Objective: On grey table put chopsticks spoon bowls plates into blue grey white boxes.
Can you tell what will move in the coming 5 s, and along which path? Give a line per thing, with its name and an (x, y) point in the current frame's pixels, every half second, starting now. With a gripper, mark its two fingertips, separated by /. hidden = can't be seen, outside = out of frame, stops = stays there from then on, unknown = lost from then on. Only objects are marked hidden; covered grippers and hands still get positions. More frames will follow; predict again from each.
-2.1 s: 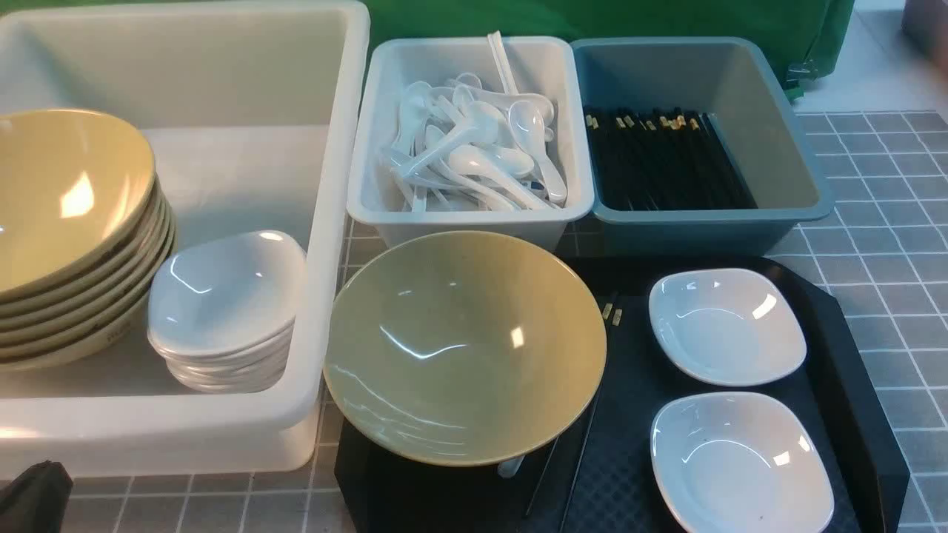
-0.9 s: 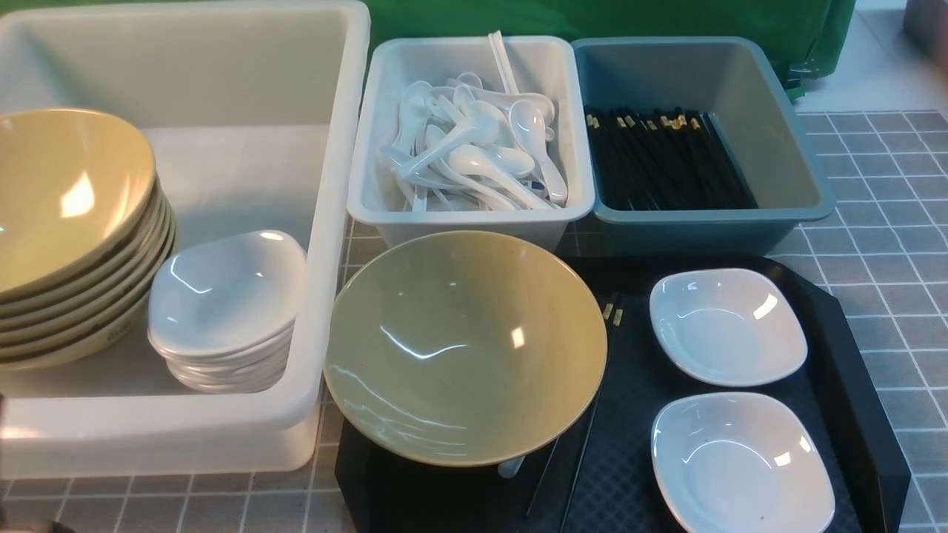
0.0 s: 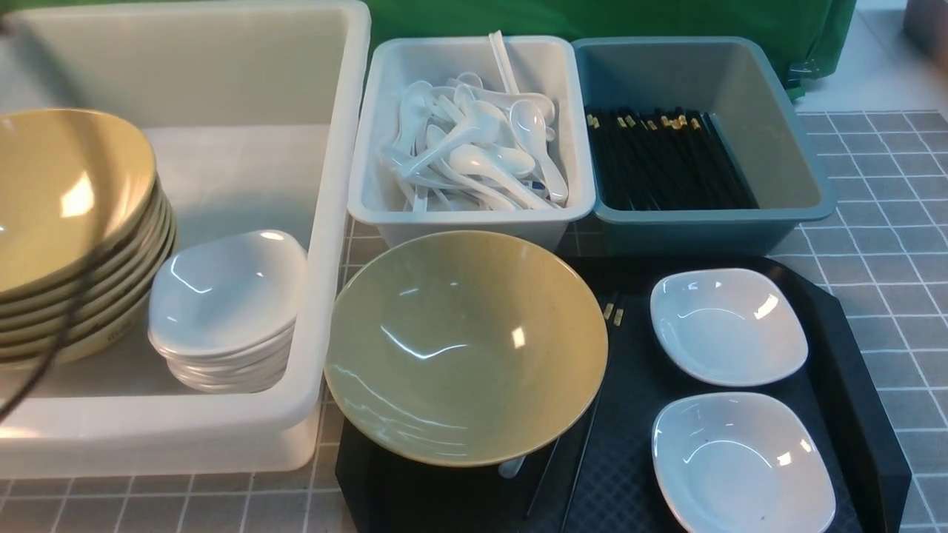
large yellow bowl: (467, 348) (467, 348) (492, 352) (510, 355) (540, 376) (320, 193) (75, 134) (11, 190) (16, 190) stops
small white dish: (742, 465) (742, 465) (742, 465) (742, 465) (742, 465) (742, 465) (742, 465) (742, 465) (742, 465) (742, 465) (553, 266)
white soup spoon: (524, 388) (524, 388) (547, 393) (563, 397) hidden (612, 400) (612, 400) (610, 400) (607, 402) (604, 403) (581, 379)
black chopstick with gold band: (570, 404) (570, 404) (583, 409) (591, 412) hidden (633, 413) stops
black chopstick with gold band: (591, 415) (591, 415) (596, 415) (600, 416) hidden (643, 416) stops
robot's left gripper: outside (443, 242)/(443, 242) (590, 370)/(590, 370) (454, 244)/(481, 260) (449, 302)/(471, 317) (345, 117)/(346, 117) outside outside (8, 99)/(10, 98) outside outside
robot's right gripper: outside outside outside outside outside outside outside (912, 439)/(925, 434) (858, 436)/(884, 426) (775, 467)/(814, 458) (621, 209)/(626, 209)

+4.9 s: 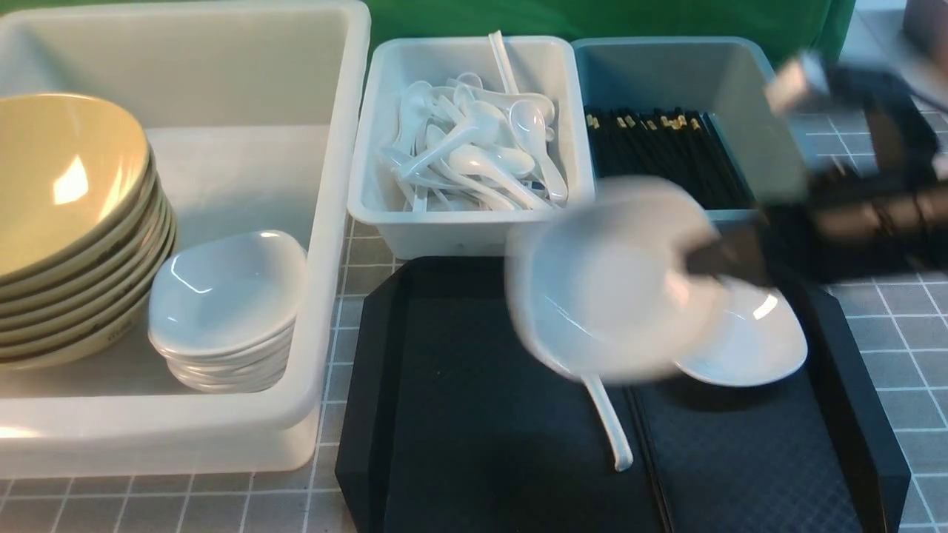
small white dish: (618, 280) (254, 228) (227, 289) stops
small white dish: (727, 327) (727, 327) (722, 332) (702, 348) (692, 345) (655, 217) (301, 226) (227, 274) (224, 281) stops
white soup spoon: (584, 379) (580, 378) (599, 377) (589, 374) (598, 375) (597, 373) (593, 372) (589, 372) (593, 373) (577, 381) (498, 162)
robot's right gripper: (687, 259)/(693, 258) (301, 204)/(319, 202) (556, 216)/(587, 205) (661, 366)/(664, 365) (746, 335)/(783, 328) (732, 228)/(739, 227) (320, 184)/(335, 183) (480, 221)/(518, 208) (609, 393)/(644, 374) (571, 399)/(586, 389) (470, 74)/(484, 65)

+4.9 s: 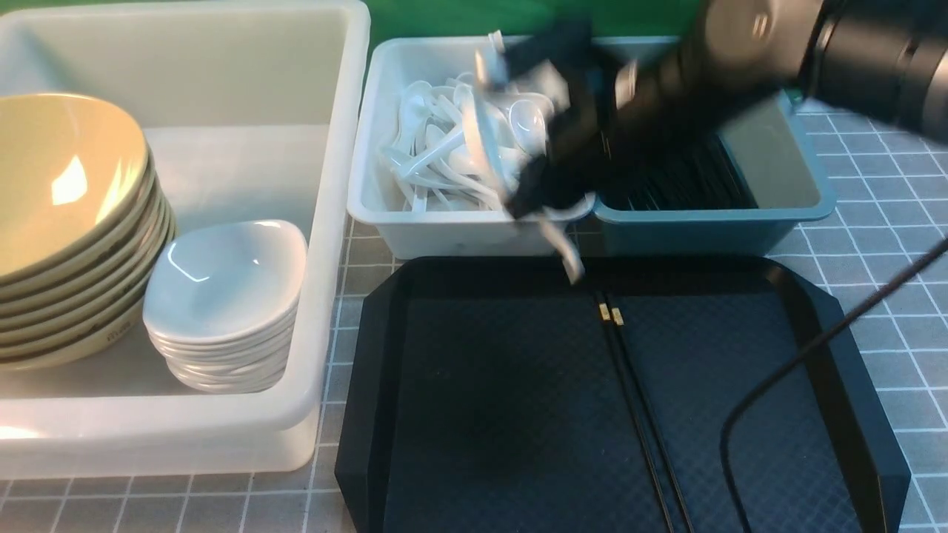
white soup spoon: (512, 169) (456, 144) (444, 155) stops
black chopstick with gold band: (633, 413) (633, 413) (633, 413) (602, 350) (573, 291) (564, 306) stops
black chopstick with gold band: (650, 416) (650, 416) (650, 416) (619, 345) (588, 288) (570, 428) (561, 474) (560, 479) (560, 480) (589, 362) (625, 214)
robot's right gripper: (511, 203)/(523, 194) (499, 141)/(538, 127) (616, 340)/(659, 318) (620, 383)/(631, 377) (616, 113)/(620, 110) (630, 217)/(648, 204) (565, 326)/(585, 296) (574, 365)/(575, 361) (523, 455)/(528, 434) (487, 471)/(488, 463) (519, 168)/(522, 162)

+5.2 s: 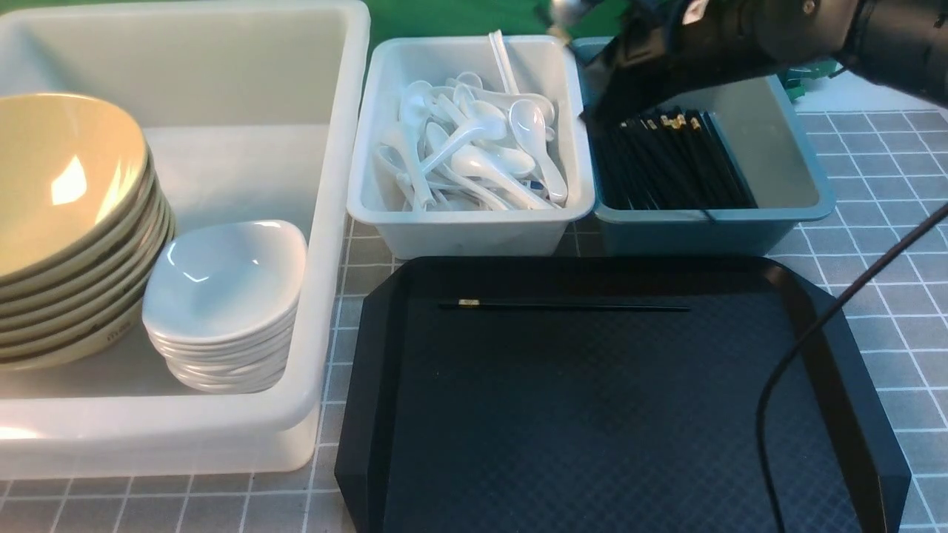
black chopstick with gold band: (564, 306) (564, 306) (564, 306) (564, 306) (564, 306) (563, 311) (559, 343) (552, 391) (557, 394) (583, 188) (645, 132)
robot's right gripper: (594, 76)/(600, 71) (624, 152)/(661, 129) (524, 323)/(534, 289) (534, 335)/(535, 331) (539, 230)/(541, 227) (565, 272)/(567, 269) (560, 313)/(562, 310) (531, 352)/(543, 327) (533, 386)/(535, 381) (573, 66)/(577, 61) (683, 6)/outside

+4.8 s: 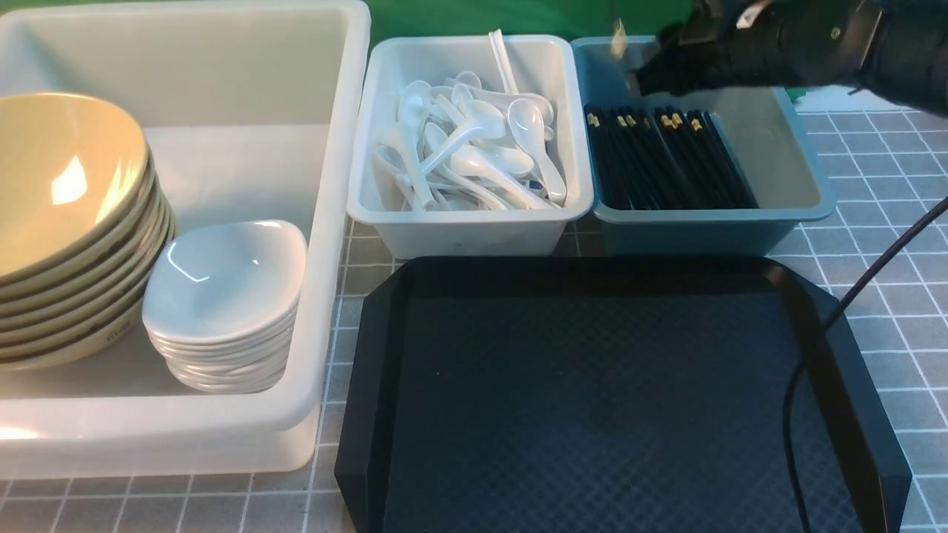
black chopstick with gold band: (640, 111) (652, 163) stops
robot's left gripper: outside outside outside outside outside outside outside (50, 486)/(50, 486) stops
robot's right gripper: (645, 58)/(667, 50) outside (901, 306)/(905, 304) outside outside outside stops

